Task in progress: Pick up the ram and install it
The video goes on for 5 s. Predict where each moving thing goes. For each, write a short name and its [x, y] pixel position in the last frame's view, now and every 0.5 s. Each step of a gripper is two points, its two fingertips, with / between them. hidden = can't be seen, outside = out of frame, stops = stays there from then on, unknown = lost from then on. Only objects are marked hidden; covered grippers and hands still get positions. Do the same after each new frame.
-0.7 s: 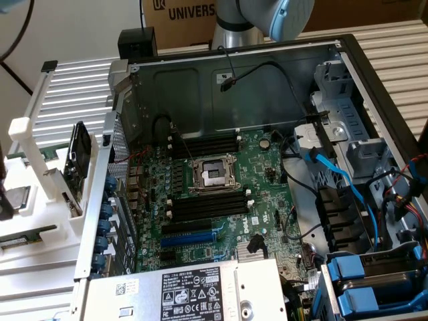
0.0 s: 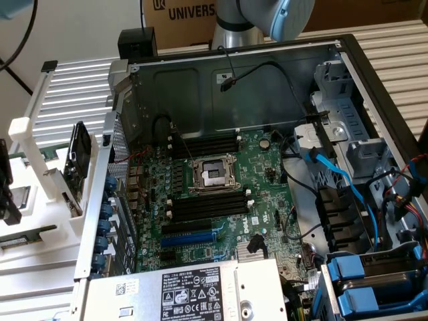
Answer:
black robot gripper: [11, 225]/[14, 215] [13, 227]/[16, 217] [15, 229]/[17, 219] [16, 230]/[19, 220] [17, 231]/[20, 221] [19, 232]/[21, 222] [19, 234]/[22, 223] [20, 235]/[23, 225] [21, 236]/[24, 226] [22, 238]/[25, 228] [23, 240]/[26, 229]

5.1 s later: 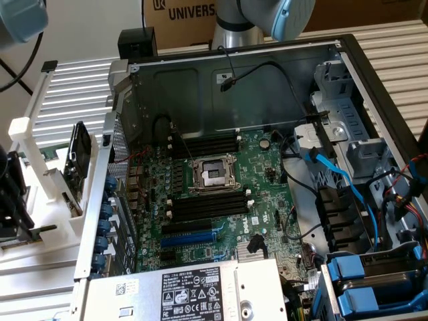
green RAM stick: [23, 236] [23, 236] [23, 236] [23, 236] [23, 236] [23, 236] [23, 236] [23, 233] [21, 229] [18, 220] [17, 215]
black robot gripper: [23, 240]/[26, 229] [24, 241]/[27, 231] [25, 241]/[27, 232] [25, 239]/[27, 233] [25, 239]/[27, 234] [25, 239]/[27, 234] [25, 238]/[27, 233] [24, 235]/[25, 230] [21, 230]/[23, 225] [17, 221]/[18, 217] [14, 216]/[15, 211]

